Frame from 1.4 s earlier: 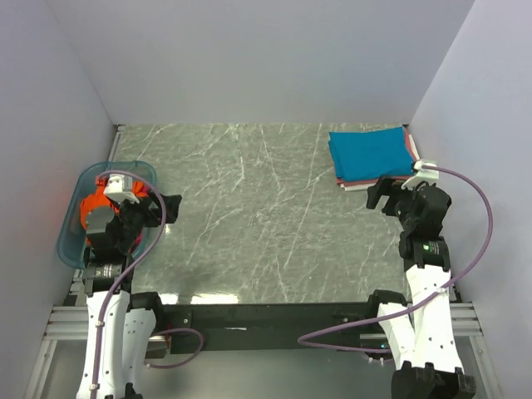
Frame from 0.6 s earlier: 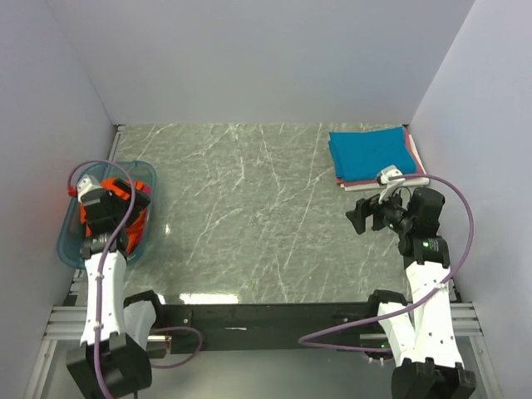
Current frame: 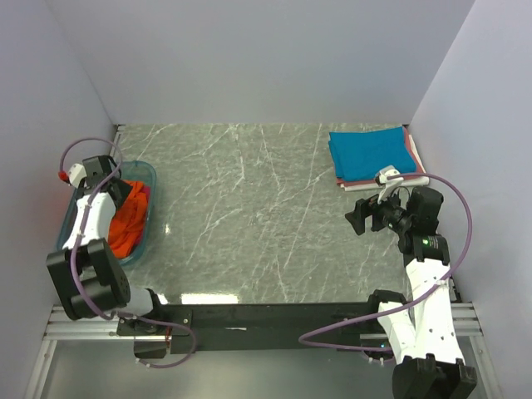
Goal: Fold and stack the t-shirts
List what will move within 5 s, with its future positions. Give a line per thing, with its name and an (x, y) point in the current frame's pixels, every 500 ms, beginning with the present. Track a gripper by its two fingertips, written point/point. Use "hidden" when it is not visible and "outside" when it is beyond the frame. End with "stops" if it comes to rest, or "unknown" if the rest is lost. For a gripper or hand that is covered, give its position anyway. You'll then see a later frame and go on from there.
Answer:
orange t-shirt: (116, 216) (141, 179) (167, 141) (229, 145) (262, 193) (261, 217) stops
robot's left gripper: (114, 210)/(124, 194) (118, 180)/(118, 180) (135, 78)/(135, 78) (187, 27)/(187, 27) (243, 147)/(244, 147) (199, 181)/(227, 184) (178, 196)/(208, 200) (222, 205)/(241, 212) (254, 200)/(266, 204) (258, 210)/(259, 210) (252, 207)/(252, 207)
robot's right gripper: (346, 214)/(369, 202) (347, 213)/(370, 201) (348, 211)/(371, 200) (349, 211)/(372, 199) (349, 210)/(373, 199) (346, 213)/(368, 200) (344, 211)/(366, 197) (323, 230)/(336, 210) (325, 228)/(339, 209) (308, 221)/(319, 205) (282, 213)/(290, 201)

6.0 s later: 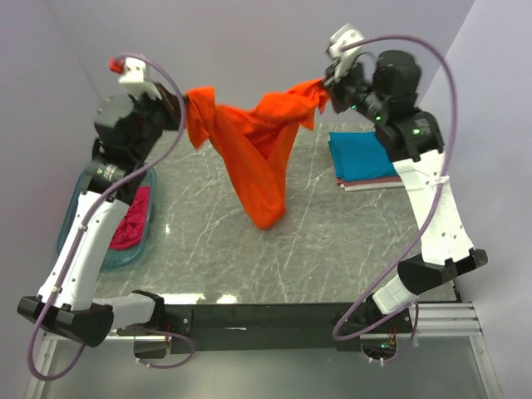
orange t-shirt: (254, 143) (278, 117) (308, 115) (306, 142) (275, 207) (269, 234) (269, 234) (269, 234) (269, 234) (266, 234) (264, 234)
robot's left gripper: (187, 97)/(187, 97) (178, 87)/(178, 87) (226, 77)/(226, 77) (234, 78)/(234, 78) (186, 176)/(212, 182) (180, 197)/(203, 193) (216, 248)/(235, 242) (233, 229)/(250, 225) (237, 227)/(237, 227) (205, 243)/(205, 243) (199, 253)/(199, 253)
robot's right gripper: (321, 81)/(321, 81) (378, 54)/(378, 54) (397, 45)/(397, 45) (384, 84)/(384, 84) (273, 289)/(270, 279) (297, 211)/(305, 193) (343, 238)/(342, 218) (336, 227)/(334, 208) (330, 230)/(326, 214) (334, 230)/(330, 217) (331, 229)/(329, 222)

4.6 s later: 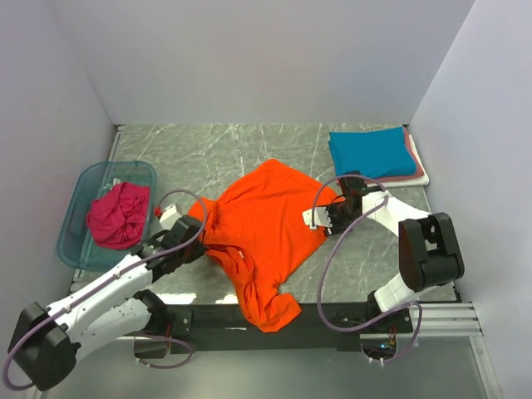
orange t-shirt: (265, 234) (263, 235) (281, 245) (293, 252) stops
robot's left gripper: (203, 246)/(203, 246) (200, 254)/(200, 254) (200, 257)/(200, 257) (199, 265)/(213, 254) (220, 227)/(238, 225) (236, 233)/(238, 233) (224, 222)/(229, 222) (239, 234)/(253, 238) (235, 234)/(235, 234) (188, 220)/(195, 218) (191, 201)/(213, 200)
robot's right gripper: (334, 230)/(330, 218) (331, 227)/(330, 224) (360, 251)/(360, 251) (362, 247)/(363, 232) (308, 202)/(313, 195) (310, 198)/(317, 193) (312, 199)/(319, 194) stops

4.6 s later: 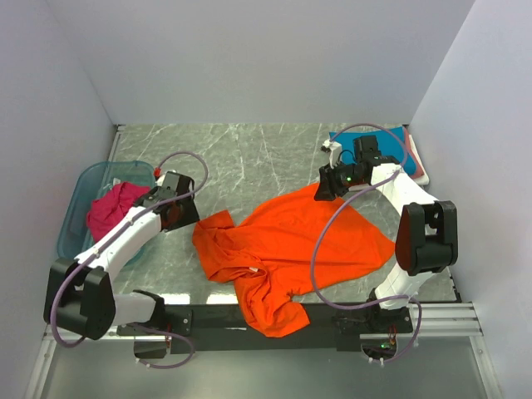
orange t-shirt: (290, 253) (290, 253) (290, 253) (290, 253) (289, 253) (282, 239) (272, 214) (269, 199) (272, 192) (274, 185) (250, 239)
robot's left gripper: (177, 225)/(194, 219) (205, 197)/(224, 200) (214, 218)/(226, 221) (221, 225)/(222, 225) (213, 217)/(213, 217) (205, 207)/(205, 207) (182, 174)/(182, 174) (174, 158)/(174, 158) (111, 106)/(111, 106) (86, 104)/(86, 104) (181, 146)/(181, 146)
robot's right gripper: (315, 198)/(321, 194) (315, 201)/(321, 196) (315, 201)/(320, 197) (316, 201)/(322, 196) (313, 184)/(320, 179) (318, 188)/(318, 188) (323, 141)/(323, 141) (327, 133)/(327, 133) (372, 84)/(372, 84) (460, 90)/(460, 90) (345, 160)/(350, 158)

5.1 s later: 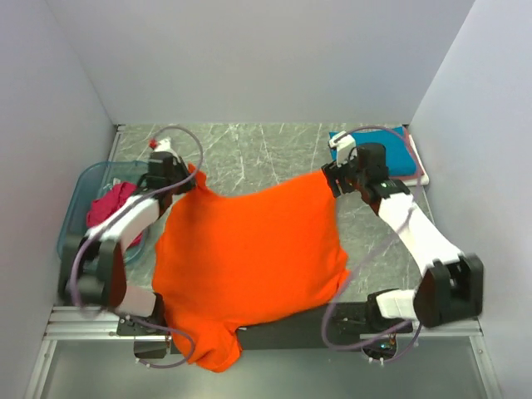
robot's left gripper: (194, 179)/(194, 179) (198, 171)/(198, 171) (187, 159)/(203, 156) (181, 162)/(191, 159) (190, 176)/(198, 173) (187, 172)/(193, 171) (182, 168)/(195, 165) (187, 160)/(199, 160) (188, 162)/(197, 162) (188, 158)/(199, 161) (190, 158)/(202, 160)
robot's right gripper: (329, 183)/(347, 172) (329, 195)/(343, 183) (331, 204)/(344, 194) (320, 200)/(330, 192) stops

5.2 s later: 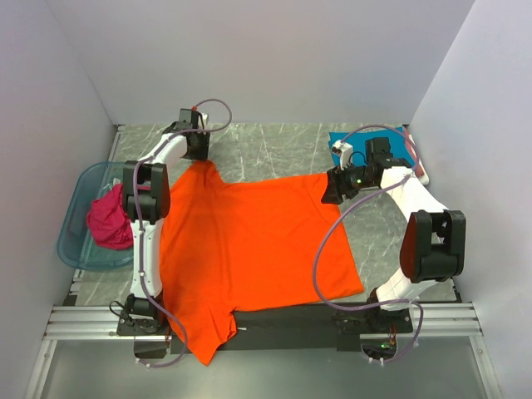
orange t-shirt: (247, 250) (246, 250) (246, 250) (245, 250) (245, 250) (243, 249) (241, 246) (241, 246) (241, 246) (241, 242) (242, 235)
robot's left gripper: (193, 158)/(205, 160) (192, 157)/(203, 158) (197, 160)/(202, 161) (199, 161)/(199, 161) (182, 161)/(182, 161) (175, 162)/(175, 162) (168, 162)/(168, 162) (169, 161)/(169, 161) (170, 161)/(170, 161) (173, 159)/(173, 159) (160, 114)/(160, 114)
robot's right gripper: (322, 201)/(331, 194) (322, 201)/(332, 194) (322, 201)/(332, 194) (324, 201)/(333, 194) (321, 189)/(330, 184) (316, 177)/(323, 174) (318, 174)/(324, 172) (314, 173)/(321, 169) (313, 171)/(318, 169) (315, 172)/(315, 172) (333, 131)/(333, 131)

